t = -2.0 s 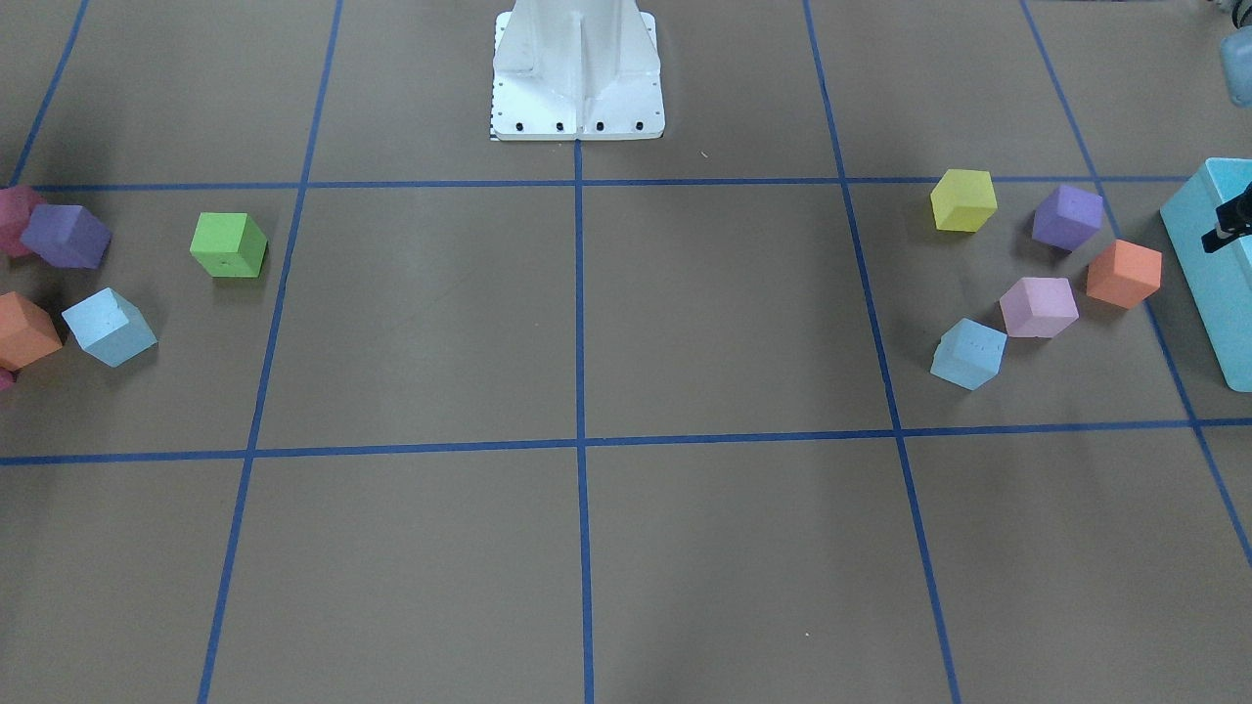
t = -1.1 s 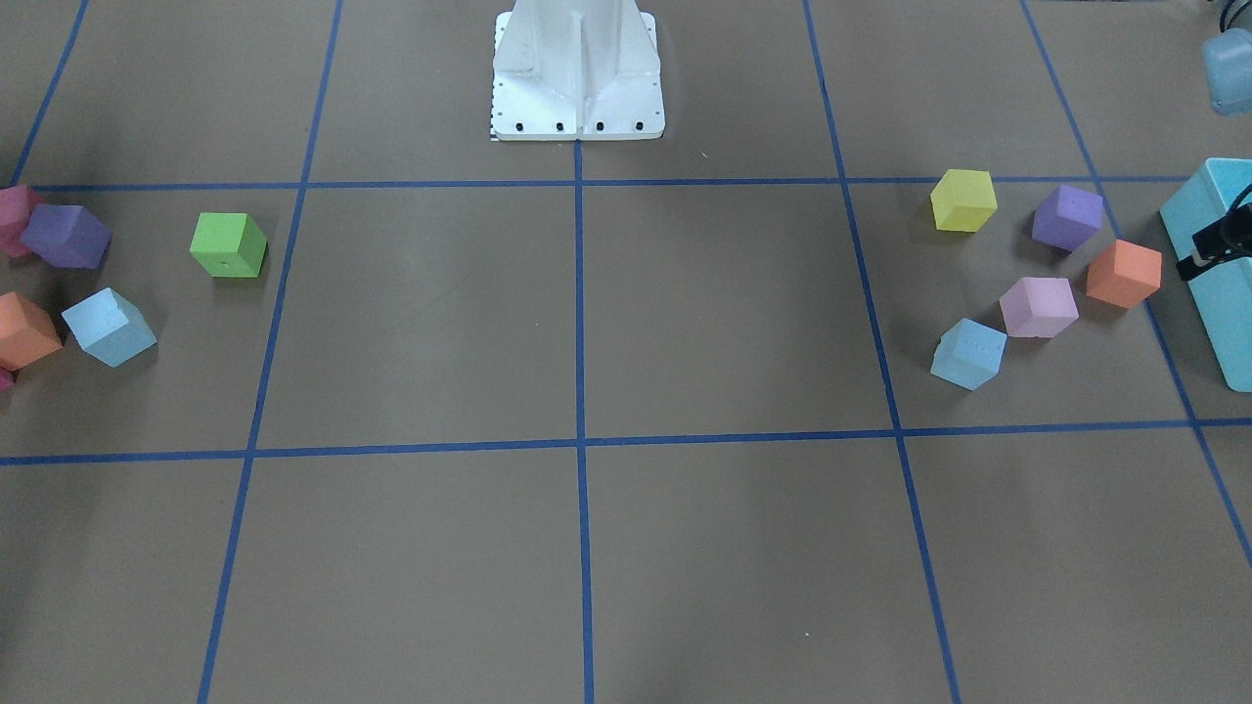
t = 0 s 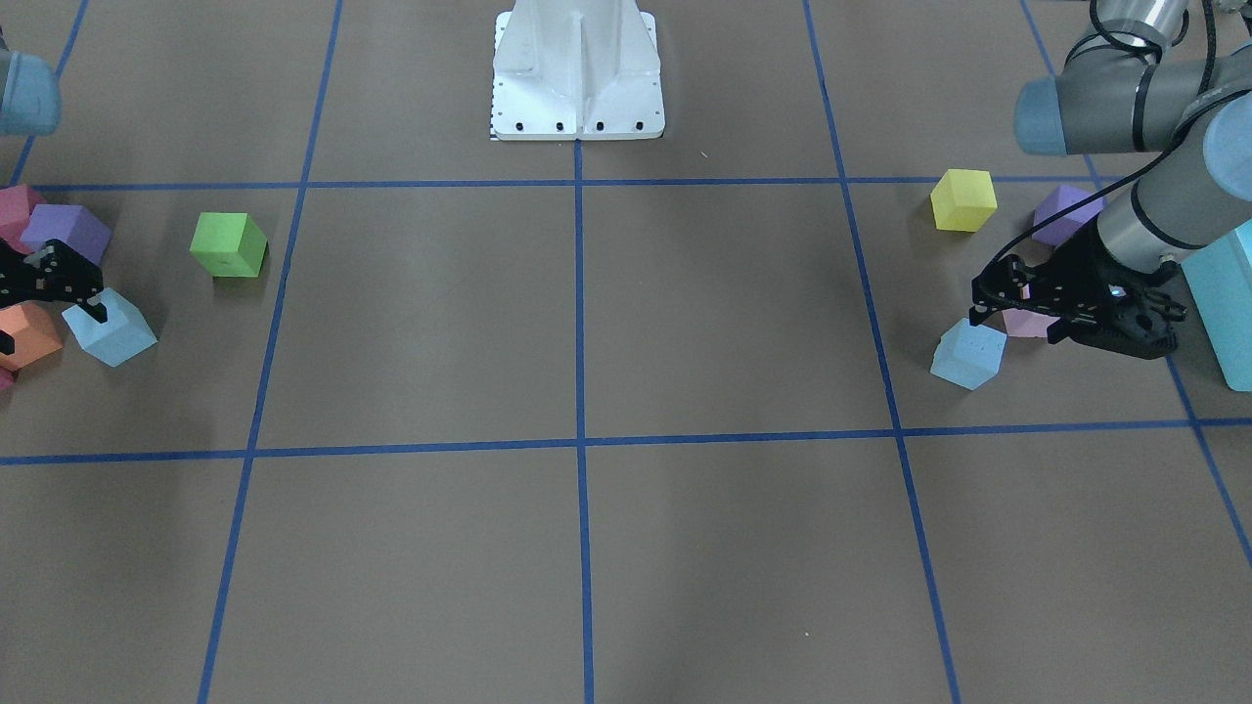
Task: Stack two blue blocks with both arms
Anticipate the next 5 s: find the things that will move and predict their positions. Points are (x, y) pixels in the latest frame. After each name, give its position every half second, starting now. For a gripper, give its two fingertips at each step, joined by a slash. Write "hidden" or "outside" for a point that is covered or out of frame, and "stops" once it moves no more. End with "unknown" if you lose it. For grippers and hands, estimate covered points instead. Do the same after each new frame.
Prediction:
robot's left gripper: (1047, 337)/(975, 320) (1038, 349)/(965, 330) (1022, 351)/(953, 331) (1013, 352)/(946, 333) (1011, 356)/(944, 338) (1010, 359)/(943, 342) (1009, 362)/(943, 344) (995, 365)/(932, 348) (978, 365)/(933, 353) stops
robot's right gripper: (102, 320)/(16, 349) (120, 305)/(41, 337) (138, 301)/(61, 334) (145, 299)/(70, 333) (137, 298)/(64, 334) (138, 306)/(65, 341) (140, 312)/(69, 347) (144, 316)/(79, 348) (144, 324)/(88, 352) (145, 329)/(91, 356) (143, 332)/(102, 353)

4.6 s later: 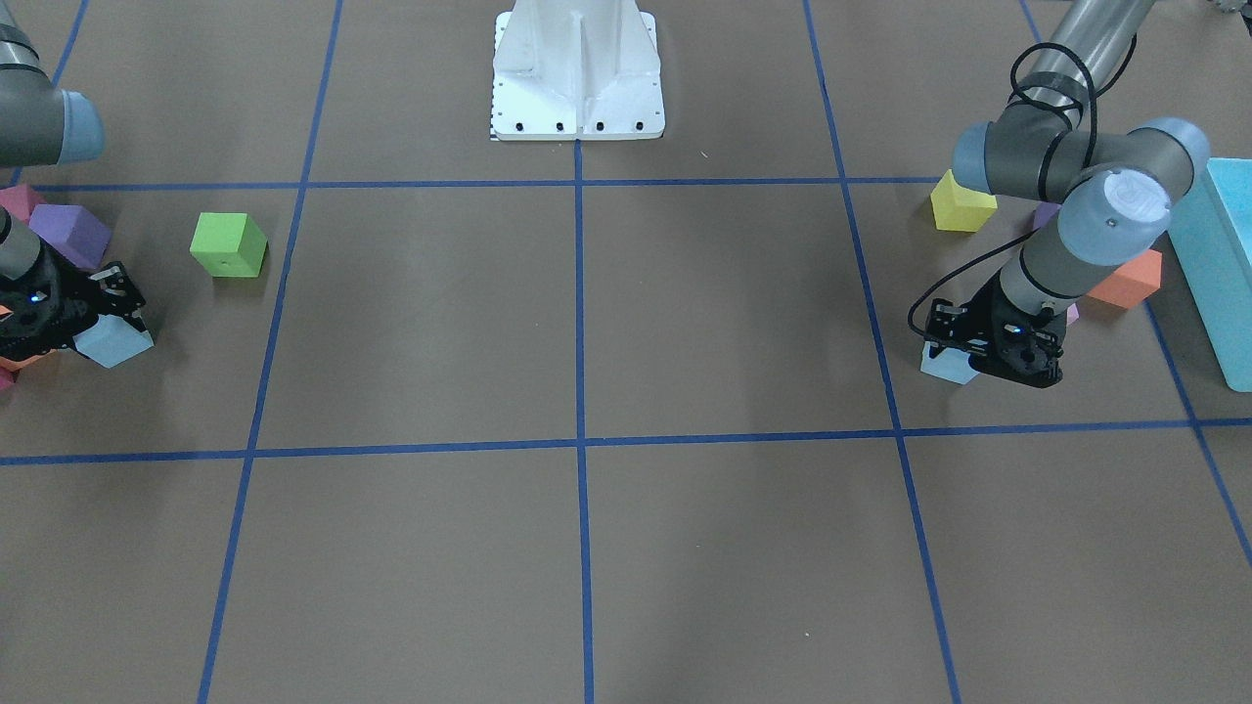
light blue block: (110, 329) (131, 329) (159, 332) (268, 343) (403, 341) (537, 339) (562, 339) (569, 340) stops
light blue block: (955, 350) (948, 348) (940, 346) (924, 346) (916, 346) (907, 346) (875, 344) (840, 342) (795, 338) (703, 327) (610, 315)
robot's left gripper: (974, 363)/(934, 352) (970, 361)/(932, 350) (959, 356)/(919, 350) (937, 357)/(897, 358) (934, 354)/(894, 360) (928, 353)/(888, 360) (924, 351)/(884, 360) (904, 351)/(865, 361) (810, 341)/(771, 352) (695, 322)/(654, 329) (634, 317)/(592, 321)
robot's right gripper: (144, 330)/(93, 355) (147, 331)/(106, 351) (187, 333)/(144, 354) (307, 348)/(260, 362) (485, 341)/(440, 348) (572, 350)/(529, 355) (598, 344)/(555, 348) (609, 347)/(547, 353) (589, 366)/(514, 373) (485, 395)/(405, 407) (448, 404)/(368, 416)

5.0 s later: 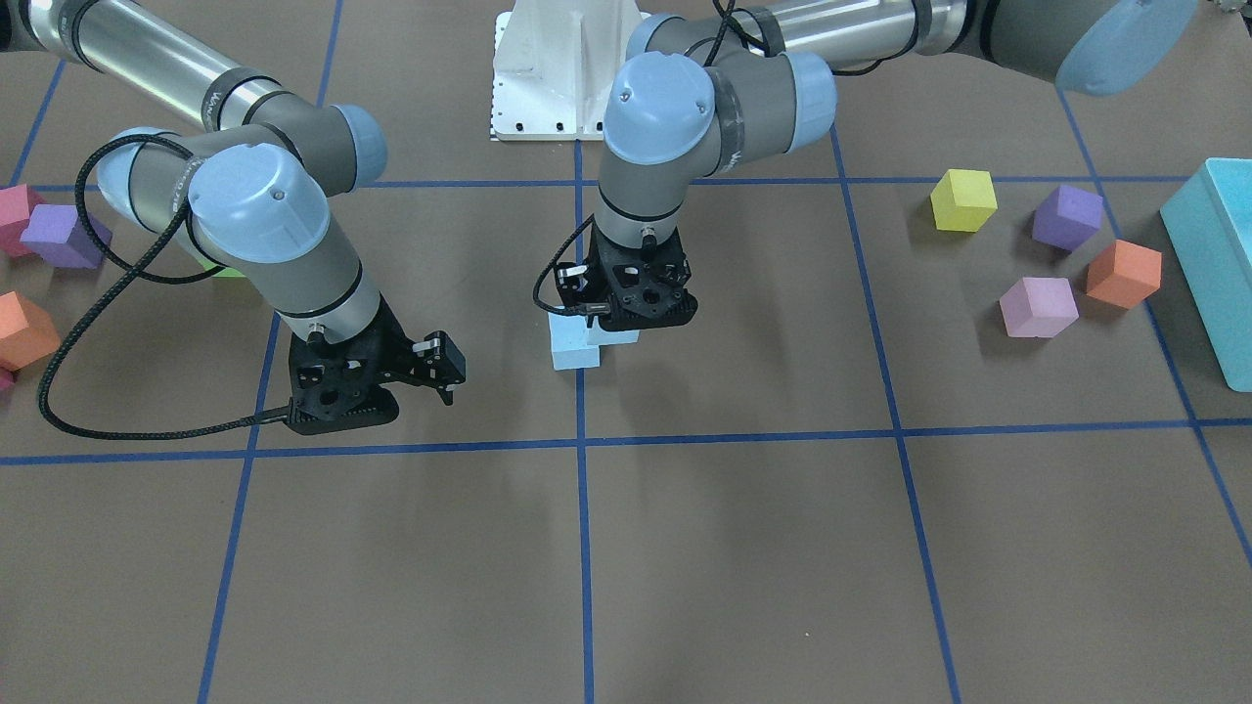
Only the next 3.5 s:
light blue block: (610, 315) (590, 320) (577, 323) stops
robot's left gripper: (634, 317)/(592, 321) (605, 320)/(564, 323) (602, 325)/(560, 328) (615, 322)/(542, 325) (641, 317)/(565, 319) (810, 337)/(730, 328) (1102, 364)/(1012, 340) outside/(1217, 315)
robot's right gripper: (448, 404)/(368, 416) (440, 406)/(361, 419) (440, 407)/(361, 420) (441, 406)/(362, 420) (424, 413)/(344, 430) (279, 405)/(195, 418) (20, 345)/outside outside

